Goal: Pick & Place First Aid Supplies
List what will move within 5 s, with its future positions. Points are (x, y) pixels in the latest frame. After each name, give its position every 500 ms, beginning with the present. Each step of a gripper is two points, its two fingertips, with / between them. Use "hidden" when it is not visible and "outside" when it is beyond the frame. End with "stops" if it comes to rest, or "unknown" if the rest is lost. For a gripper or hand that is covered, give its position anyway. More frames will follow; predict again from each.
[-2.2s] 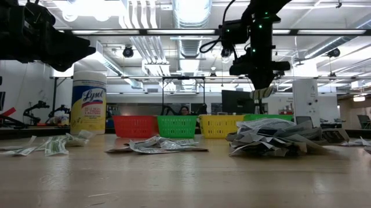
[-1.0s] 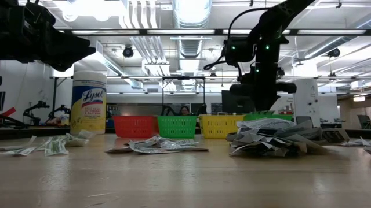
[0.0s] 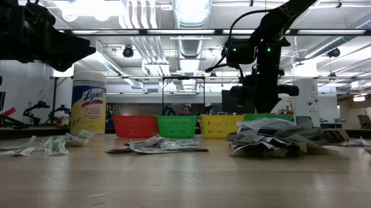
robot's right gripper: (261, 122)/(261, 122) (261, 126)/(261, 126) (258, 126)/(263, 125) (255, 103)/(262, 102) (276, 92)/(281, 91) (312, 101)/(317, 99) (344, 106)/(352, 106) (366, 114)/outside (362, 126)/outside outside outside

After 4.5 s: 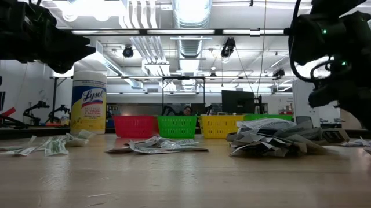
robot's right gripper: outside outside outside outside outside outside outside outside (359, 139)/outside outside outside

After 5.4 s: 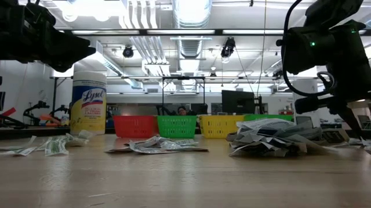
small white printed sachet: (358, 142) (358, 141) (360, 141) (361, 142) (361, 142) (360, 142) (359, 142) (359, 139) (336, 108) hidden hidden
robot's right gripper: outside outside outside outside outside (369, 138)/outside (366, 154)/outside outside (357, 109)/(357, 109) (272, 59)/(272, 59) outside

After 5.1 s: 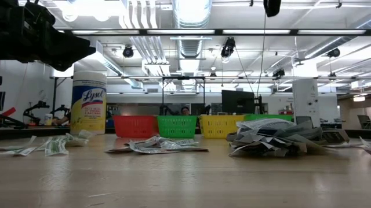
small white printed sachet: hidden (232, 3) (237, 17) (246, 41) (250, 59) (256, 73) (256, 95) (255, 112) hidden hidden hidden
robot's right gripper: outside (233, 10)/(233, 10) (240, 24)/(240, 24) (250, 47)/(250, 47) (256, 66)/(256, 66) (264, 75)/(264, 75) (263, 96)/(263, 96) (263, 114)/(263, 114) (263, 122)/(263, 122) (264, 124)/(264, 124) (262, 124)/(266, 124)

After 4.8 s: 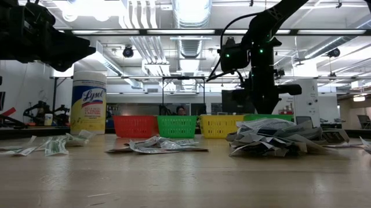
robot's right gripper: (264, 124)/(264, 124) (255, 113)/(263, 113) (282, 85)/(293, 84) (314, 91)/(328, 90) (315, 112)/(326, 112) (316, 128)/(325, 125) (317, 136)/(325, 132) (316, 140)/(323, 136) (317, 142)/(323, 139) (320, 141)/(321, 140) (321, 141)/(321, 141)

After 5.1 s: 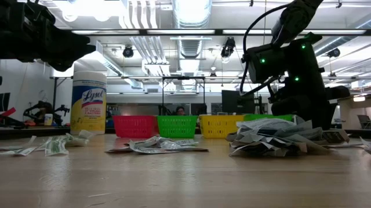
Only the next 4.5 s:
white square gauze packet: (314, 132) (328, 127) (322, 102) (283, 76) (260, 70) (260, 86) (259, 102) (259, 117) stops
robot's right gripper: (324, 141)/(324, 141) (326, 120)/(326, 120) (319, 90)/(319, 90) (283, 63)/(283, 63) (267, 60)/(267, 60) (257, 67)/(257, 67) (261, 92)/(261, 92) (265, 110)/(265, 110) (264, 111)/(264, 111) (258, 108)/(257, 107)

